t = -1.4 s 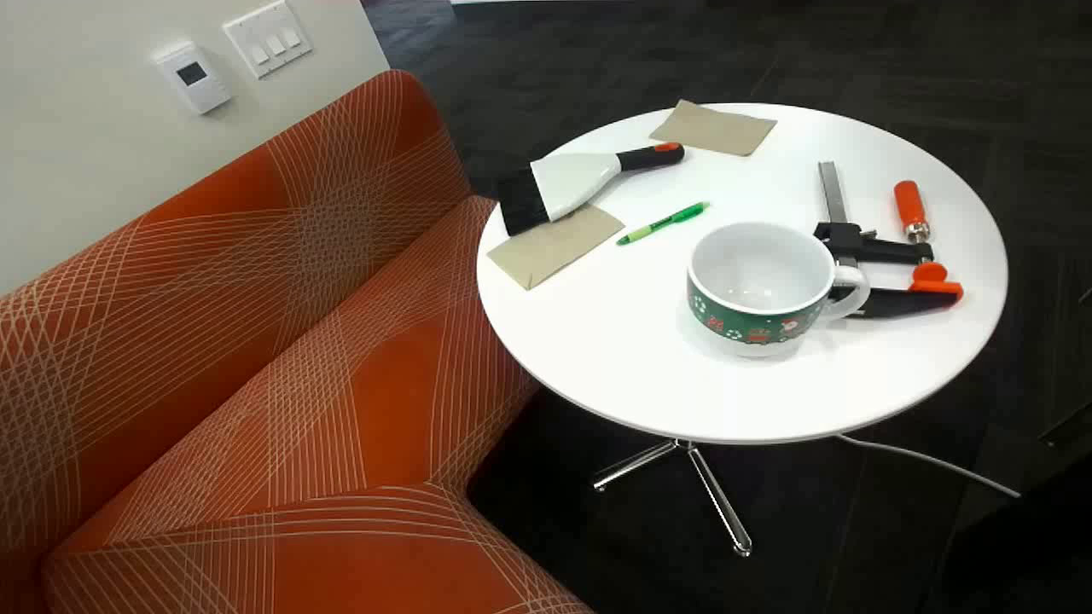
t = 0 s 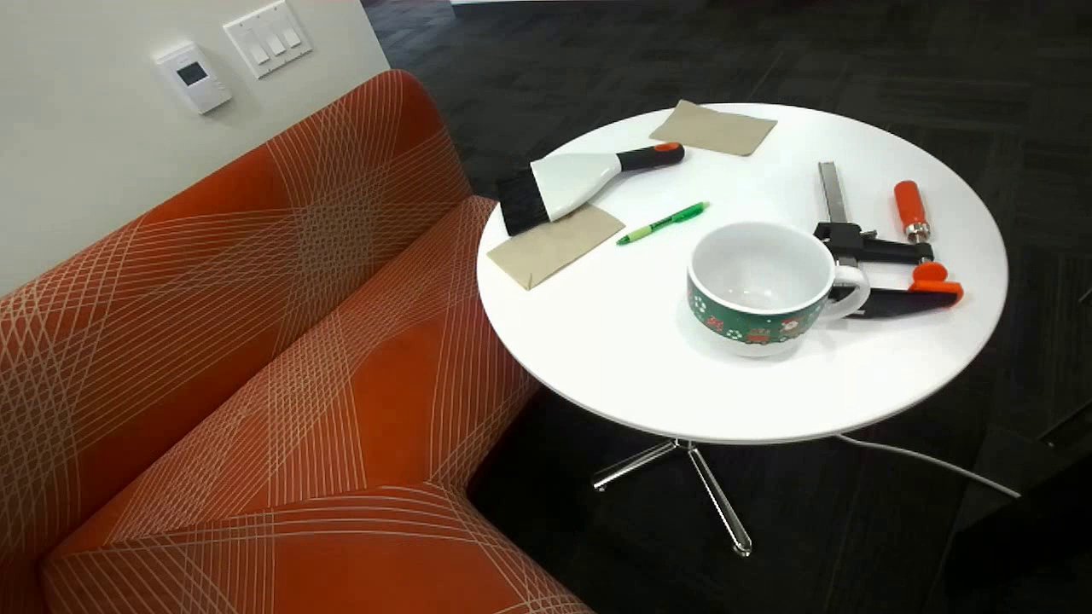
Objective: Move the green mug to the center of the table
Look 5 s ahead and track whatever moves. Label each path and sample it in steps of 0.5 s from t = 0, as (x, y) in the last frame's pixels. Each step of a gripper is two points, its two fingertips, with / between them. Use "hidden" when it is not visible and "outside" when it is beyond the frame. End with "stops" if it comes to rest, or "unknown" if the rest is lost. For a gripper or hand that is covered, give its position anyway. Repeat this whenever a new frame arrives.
green and white mug: (770, 288) (770, 288) (770, 288) (770, 288) (770, 288) (770, 288) (766, 285) (758, 280) (753, 239) (745, 153) (740, 109)
gripper: outside (859, 8)/(865, 68) (827, 49)/(831, 111) (831, 68)/(834, 131) (795, 149)/(792, 208) (768, 206)/(760, 264) (749, 244)/(744, 275) (742, 252)/(741, 258) (748, 212)/(746, 217) (754, 106)/(750, 111) (762, 78)/(757, 82)

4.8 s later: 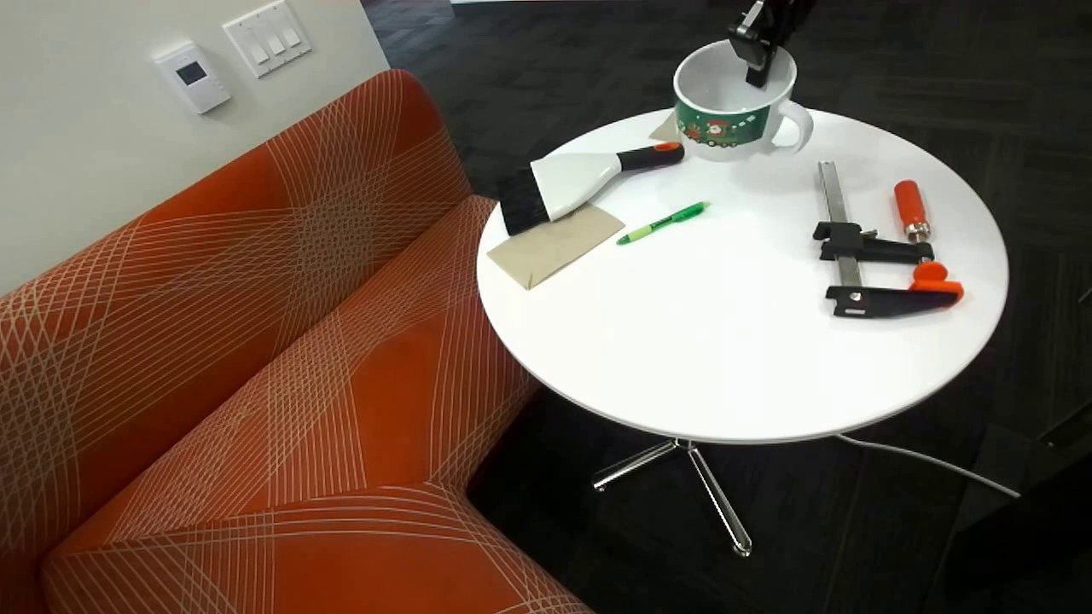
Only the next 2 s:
green and white mug: (739, 102) (741, 119) (743, 136) (747, 144) (751, 145)
gripper: (761, 76)/(755, 81) (758, 90)/(752, 95) (770, 113)/(764, 117) (779, 115)/(768, 123) (796, 86)/(753, 119)

